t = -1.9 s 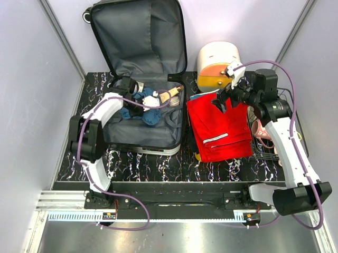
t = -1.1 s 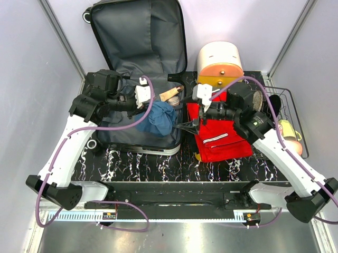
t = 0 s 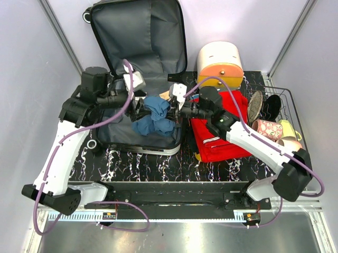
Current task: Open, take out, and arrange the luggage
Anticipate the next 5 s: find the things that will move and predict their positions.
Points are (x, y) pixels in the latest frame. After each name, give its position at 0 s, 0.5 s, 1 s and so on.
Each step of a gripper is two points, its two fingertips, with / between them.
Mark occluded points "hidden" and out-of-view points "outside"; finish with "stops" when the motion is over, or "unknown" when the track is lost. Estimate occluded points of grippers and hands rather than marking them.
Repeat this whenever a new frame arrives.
blue garment: (155, 117) (176, 101) (224, 77) (243, 84) (236, 98) (228, 112) (223, 121) stops
robot's left gripper: (147, 95)/(153, 110) (128, 78)/(141, 90) (130, 83)/(142, 94) (131, 84)/(143, 95) (133, 89)/(144, 99) (134, 94)/(144, 104) (133, 98)/(144, 107) (122, 97)/(136, 106) (114, 107)/(131, 114) (111, 112)/(128, 117) (111, 107)/(129, 109)
robot's right gripper: (155, 111)/(155, 111) (186, 72)/(186, 72) (245, 28)/(245, 28) (253, 24)/(253, 24) (235, 49)/(235, 49) (230, 91)/(230, 91) (226, 136)/(238, 120) (220, 136)/(231, 118) (216, 137)/(227, 124) (220, 114)/(236, 100) (226, 116)/(244, 105)

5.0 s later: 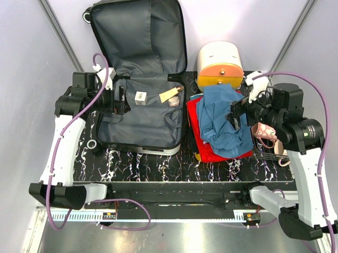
blue garment: (223, 121) (223, 121) (223, 122) (225, 129) (233, 141) (235, 144) (235, 145) (236, 147) (237, 148) (236, 148) (235, 146)
folded clothes stack with red top: (220, 128) (220, 128) (220, 128) (222, 134) (226, 147) (228, 151) (228, 152) stops
robot's left gripper: (112, 106)/(130, 108) (114, 106)/(131, 109) (117, 109)/(133, 113) (115, 113)/(132, 117) (117, 113)/(133, 116) (116, 104)/(133, 107) (122, 89)/(137, 97) (130, 93)/(144, 100) (135, 93)/(147, 98) (134, 90)/(146, 96) (132, 89)/(145, 94)
robot's right gripper: (226, 116)/(244, 105) (204, 75)/(218, 69) (196, 90)/(208, 86) (196, 109)/(207, 105) (204, 123)/(214, 118) (209, 105)/(223, 100) (206, 95)/(217, 90) (208, 119)/(217, 114) (213, 110)/(225, 109) (217, 94)/(226, 98) (218, 94)/(223, 97)

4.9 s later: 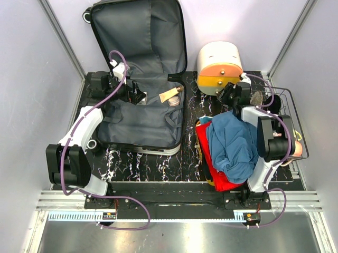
robot's left gripper: (132, 89)/(145, 95) (132, 91)/(145, 96) (131, 89)/(144, 94) (127, 86)/(140, 90) stops
robot's right gripper: (218, 94)/(223, 97) (216, 93)/(221, 96) (216, 91)/(220, 93) (216, 92)/(219, 94) (218, 94)/(219, 94) (218, 98)/(222, 99) (221, 89)/(225, 91) (223, 86)/(225, 86) (225, 90)/(225, 90) (227, 92)/(227, 92) (228, 93)/(228, 93)

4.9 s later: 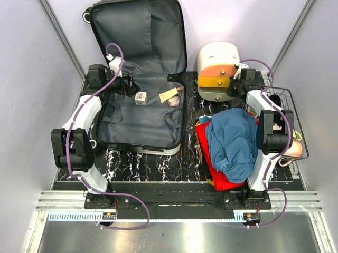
robot's left gripper: (127, 84)/(140, 89) (128, 84)/(140, 89) (128, 84)/(140, 89) (128, 84)/(140, 89) (128, 85)/(140, 89) (129, 85)/(141, 89) (129, 83)/(141, 88) (133, 84)/(145, 90) (130, 93)/(143, 98) (135, 94)/(147, 98) (137, 100)/(145, 102)
robot's right gripper: (228, 92)/(228, 92) (224, 90)/(233, 86) (217, 86)/(219, 78) (210, 95)/(211, 87) (212, 100)/(212, 93) (212, 98)/(212, 96) (212, 103)/(211, 94) (209, 97)/(210, 86) (203, 81)/(212, 69) (202, 73)/(213, 64) (202, 72)/(213, 64)

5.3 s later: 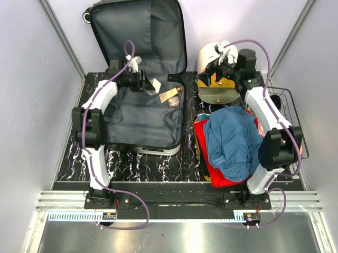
small white box: (154, 87) (160, 60) (164, 65) (165, 66) (172, 65) (207, 62) (225, 84) (227, 88) (226, 84) (227, 86) (226, 89)
robot's left gripper: (148, 90)/(154, 89) (158, 65)/(156, 65) (163, 69)/(160, 71) (163, 70)/(160, 72) (163, 67)/(159, 70) (142, 70)/(148, 72) (143, 74)/(149, 76) (142, 75)/(149, 77) stops
robot's right gripper: (196, 76)/(207, 65) (175, 74)/(184, 54) (169, 77)/(177, 54) (165, 76)/(171, 58) (167, 73)/(171, 61) (206, 69)/(215, 62) (225, 88)/(235, 87) (226, 91)/(234, 92) (225, 86)/(233, 86) (225, 90)/(234, 90) (226, 90)/(234, 90)

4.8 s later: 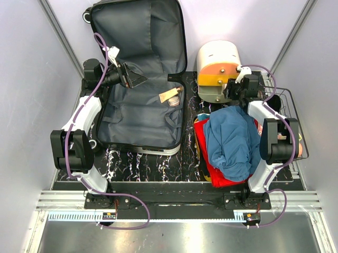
small white box: (227, 90) (226, 89) (226, 90) (220, 91) (217, 91) (217, 91) (218, 87) hidden hidden hidden hidden
robot's right gripper: (225, 92)/(234, 91) (225, 92)/(233, 92) (224, 92)/(233, 92) (223, 92)/(234, 93) (227, 92)/(227, 92) (224, 100)/(224, 100) (223, 93)/(224, 93) (218, 87)/(225, 84) (221, 76)/(228, 75) (220, 83)/(227, 84) (217, 81)/(224, 83)

